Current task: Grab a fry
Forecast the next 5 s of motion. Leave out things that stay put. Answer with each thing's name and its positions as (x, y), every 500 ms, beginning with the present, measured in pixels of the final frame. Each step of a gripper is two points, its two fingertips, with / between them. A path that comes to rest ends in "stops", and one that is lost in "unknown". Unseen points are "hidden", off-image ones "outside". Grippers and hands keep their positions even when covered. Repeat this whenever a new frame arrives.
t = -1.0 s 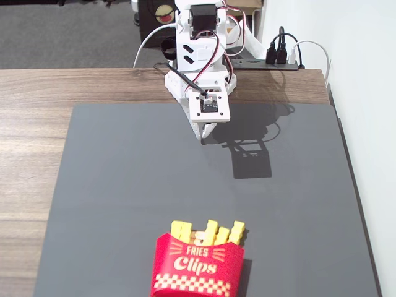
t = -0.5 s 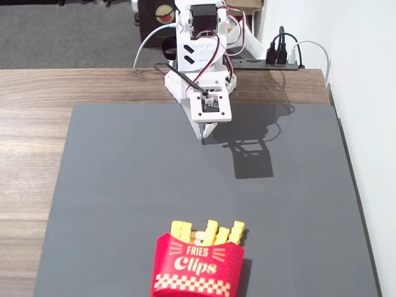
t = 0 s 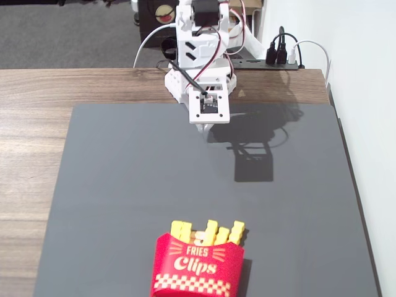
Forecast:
yellow fry clip: (231, 248) (231, 248) (231, 248) (231, 248) (230, 248) (229, 249) (227, 249) (223, 229) (213, 191) (196, 151) (184, 132)
gripper: (202, 130)/(202, 130) (216, 130)/(216, 130) (230, 153)/(230, 153) (228, 194)/(243, 196) (228, 224)/(251, 227) (229, 235)/(248, 238) (229, 232)/(234, 233) (223, 210)/(228, 211) (216, 169)/(220, 170) (193, 127)/(198, 128) (182, 113)/(187, 113)

